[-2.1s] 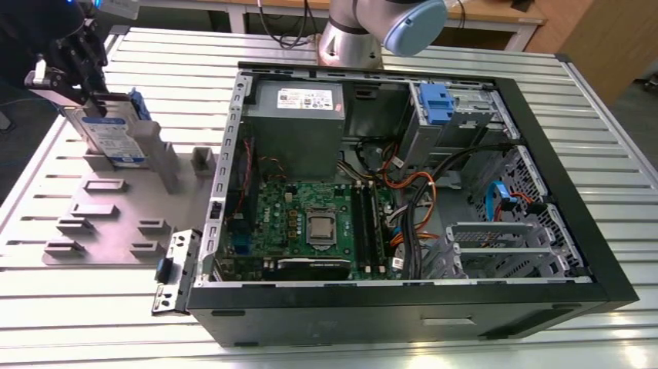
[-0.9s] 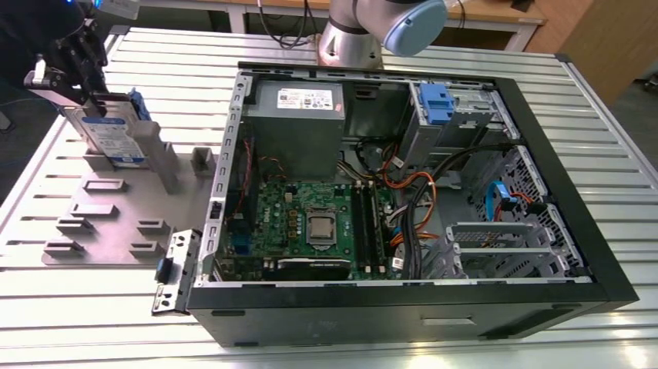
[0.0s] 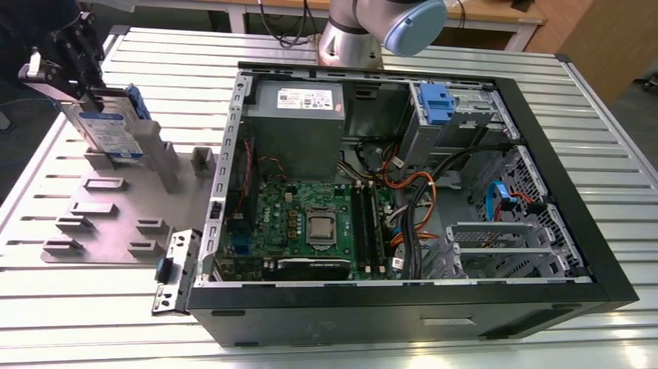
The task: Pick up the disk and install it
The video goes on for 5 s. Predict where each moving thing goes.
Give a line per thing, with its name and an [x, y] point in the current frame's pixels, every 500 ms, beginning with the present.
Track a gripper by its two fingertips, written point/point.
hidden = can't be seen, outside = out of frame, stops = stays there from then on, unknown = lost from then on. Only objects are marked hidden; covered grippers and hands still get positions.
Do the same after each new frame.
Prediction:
hard disk in blue caddy: [110, 126] [110, 126] [110, 126] [110, 126] [108, 121] [105, 116] [102, 110] stops
gripper: [104, 104]/[97, 117] [104, 104]/[97, 116] [104, 104]/[97, 116] [103, 103]/[97, 116] [101, 98]/[94, 111] [96, 90]/[89, 103] [93, 84]/[85, 97] stops

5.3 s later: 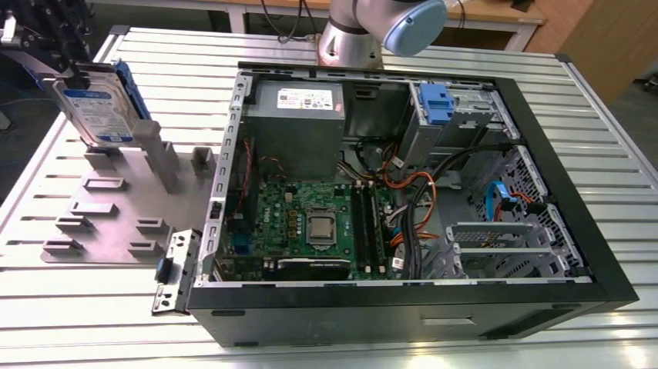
hard disk in blue caddy: [100, 107] [100, 106] [98, 103] [96, 99] [95, 97] [94, 96] [94, 95] [94, 95] [92, 91] [90, 87] [88, 83]
gripper: [91, 81]/[83, 94] [90, 79]/[82, 92] [87, 75]/[79, 87] [85, 70]/[77, 83] [84, 69]/[76, 81] [84, 68]/[75, 81] [83, 67]/[75, 80] [83, 66]/[74, 79] [81, 63]/[72, 76] [78, 59]/[70, 71] [75, 54]/[66, 66]

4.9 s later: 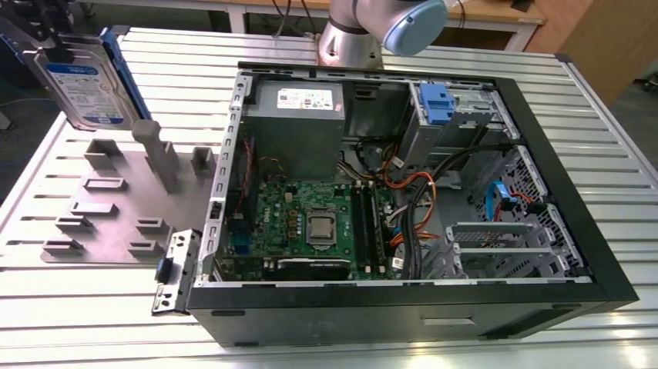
hard disk in blue caddy: [88, 84] [85, 79] [83, 74] [80, 71] [78, 67] [76, 63] [71, 54] [65, 43] [62, 38] [58, 33] [55, 29]
gripper: [76, 54]/[67, 67] [73, 49]/[64, 62] [68, 41]/[59, 53] [64, 34]/[55, 47] [63, 33]/[54, 45] [63, 32]/[53, 45] [58, 24]/[48, 37] [49, 8]/[38, 20] outside/[29, 6] outside/[26, 1] outside/[26, 1]

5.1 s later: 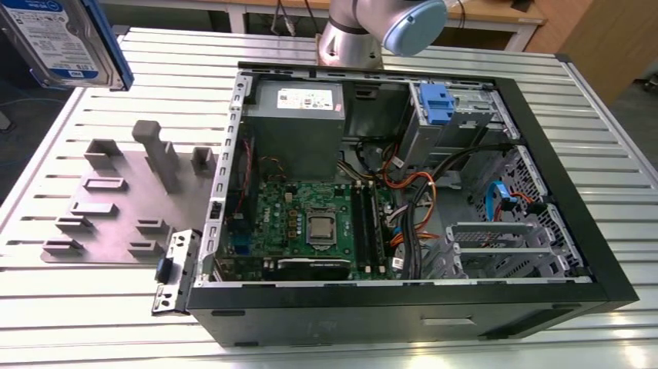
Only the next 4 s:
hard disk in blue caddy: [54, 28] [52, 23] [48, 16] [47, 14] [46, 13] [46, 13] [45, 12] stops
gripper: outside/[26, 1] outside outside outside outside outside outside stops

